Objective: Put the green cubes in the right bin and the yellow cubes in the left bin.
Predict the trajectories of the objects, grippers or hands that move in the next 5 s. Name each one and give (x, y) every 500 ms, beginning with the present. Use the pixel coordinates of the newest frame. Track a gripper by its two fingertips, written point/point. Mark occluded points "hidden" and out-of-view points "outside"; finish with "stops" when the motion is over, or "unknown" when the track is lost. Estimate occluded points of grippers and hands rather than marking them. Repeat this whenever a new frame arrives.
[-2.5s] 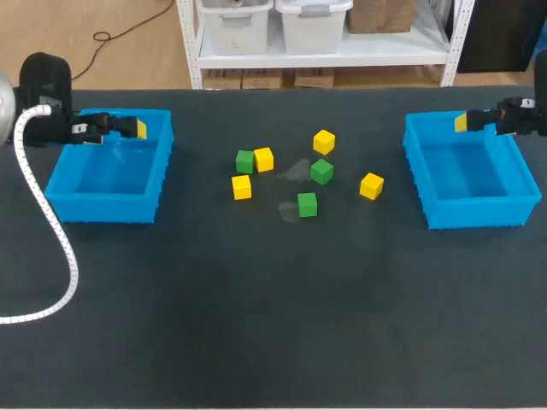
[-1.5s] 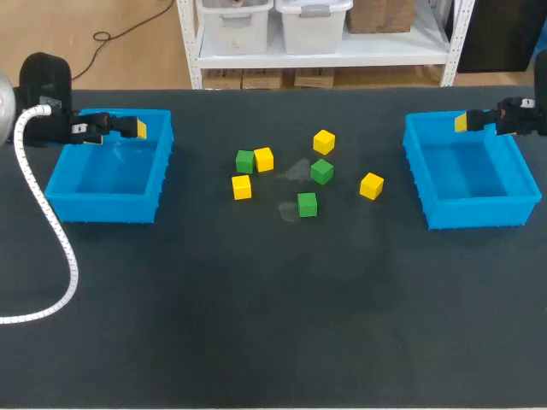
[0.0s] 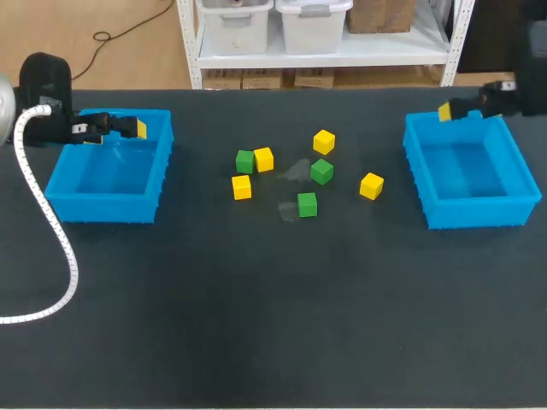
green cube: (321, 172) (321, 172) (321, 172) (321, 172) (321, 172) (323, 171) (332, 160) (375, 114) (451, 114) (452, 161) (450, 167)
robot's right gripper: (443, 116)/(482, 113) (397, 118)/(437, 106) (339, 137)/(374, 122) (308, 160)/(340, 143) (312, 166)/(345, 149) (311, 184)/(343, 165) (324, 176)/(336, 169) (365, 110)/(380, 104) (469, 109)/(486, 109) (414, 110)/(455, 103) (332, 158)/(371, 132)

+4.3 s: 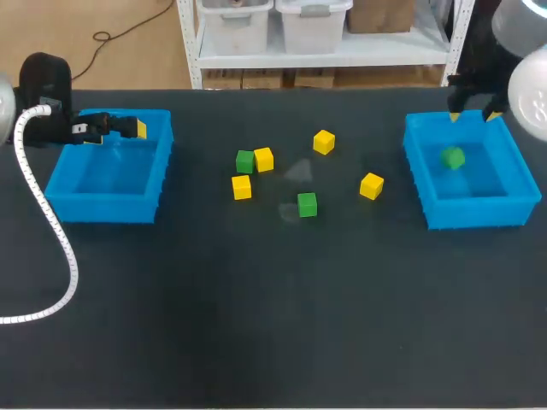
green cube: (307, 205) (307, 205) (307, 205) (307, 205) (307, 205) (307, 205) (307, 205) (317, 162) (411, 136) (473, 178) hidden
robot's right gripper: (455, 118)/(483, 117) (350, 138)/(394, 119) (317, 183)/(362, 166) (295, 194)/(342, 188) (290, 193)/(337, 188) (290, 212)/(336, 205) (298, 210)/(326, 205) (308, 169)/(324, 167) (409, 103)/(426, 106) (465, 131)/(491, 140) (400, 91)/(451, 97)

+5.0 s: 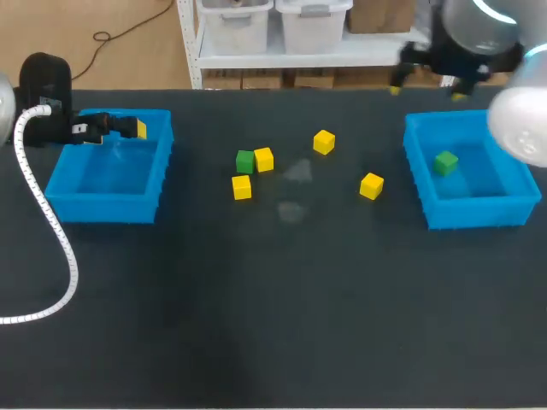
robot's right gripper: (400, 91)/(451, 97) (280, 96)/(329, 93) (227, 130)/(276, 125) (215, 142)/(262, 141) (212, 158)/(259, 157) (206, 161)/(253, 160) (206, 165)/(252, 163) (212, 166)/(257, 164) (216, 170)/(261, 167) (235, 170)/(253, 168) (239, 144)/(254, 141)

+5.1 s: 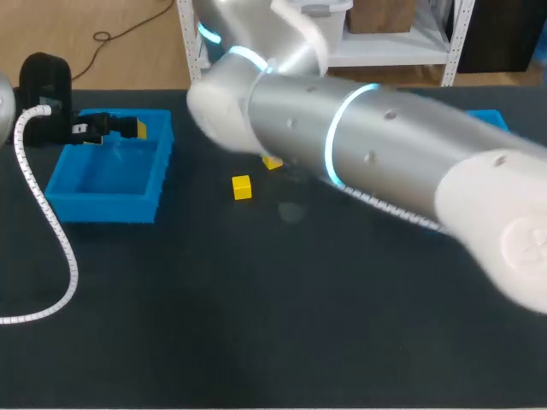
green cube: hidden (327, 58) (432, 92) (460, 133) (472, 159) (466, 161) stops
yellow cube: (242, 187) (242, 187) (242, 187) (242, 187) (242, 187) (242, 187) (242, 187) (242, 187) (242, 187) (242, 184) (243, 165)
robot's left gripper: (101, 139)/(141, 134) (101, 139)/(141, 134) (101, 139)/(141, 134) (101, 139)/(141, 134) (101, 139)/(141, 134) (116, 126)/(157, 136) (192, 136)/(223, 165) (218, 141)/(228, 176) (240, 160)/(242, 192) (241, 170)/(244, 191) (243, 159)/(245, 170)
robot's right gripper: (245, 130)/(260, 127) (321, 66)/(339, 66) (425, 100)/(443, 103) (471, 131)/(489, 134) (465, 128)/(508, 136) (461, 126)/(513, 140) stops

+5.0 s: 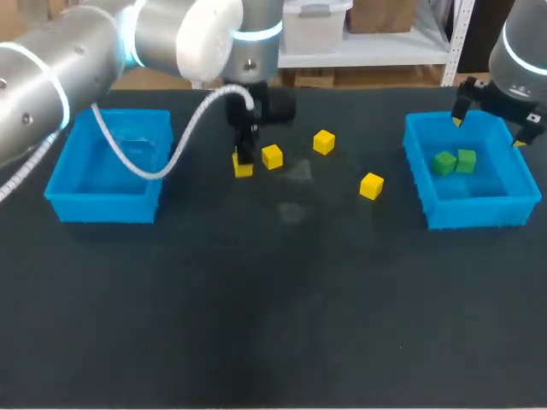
yellow cube: (243, 165) (180, 88) (137, 127) (116, 161) (124, 161) (131, 161) stops
yellow cube: (273, 157) (273, 157) (273, 157) (273, 157) (273, 157) (273, 157) (273, 157) (273, 157) (273, 157) (273, 157) (266, 126)
robot's left gripper: (243, 159)/(245, 170) (179, 76)/(186, 86) (104, 100)/(115, 109) (95, 95)/(124, 119) (174, 100)/(200, 132) (240, 111)/(260, 143) (261, 122)/(281, 152) (257, 133)/(277, 163) (256, 140)/(277, 169) (267, 153)/(275, 164) (259, 120)/(266, 130)

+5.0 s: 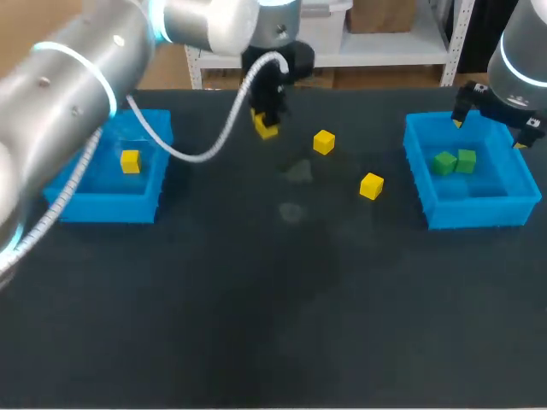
yellow cube: (266, 126) (160, 85) (112, 171) (103, 178) (95, 184) hidden hidden hidden (91, 187) stops
yellow cube: (324, 142) (324, 142) (324, 142) (324, 142) (324, 142) (324, 142) (324, 142) (327, 148) (315, 132) (222, 107) (121, 109)
robot's left gripper: (259, 120)/(266, 130) (147, 82)/(160, 91) (90, 128)/(112, 139) (165, 98)/(195, 122) (257, 121)/(283, 148) (295, 128)/(322, 155) (307, 128)/(333, 154) (319, 146)/(331, 159) (306, 135)/(314, 145) (229, 82)/(240, 93) (104, 109)/(119, 116)

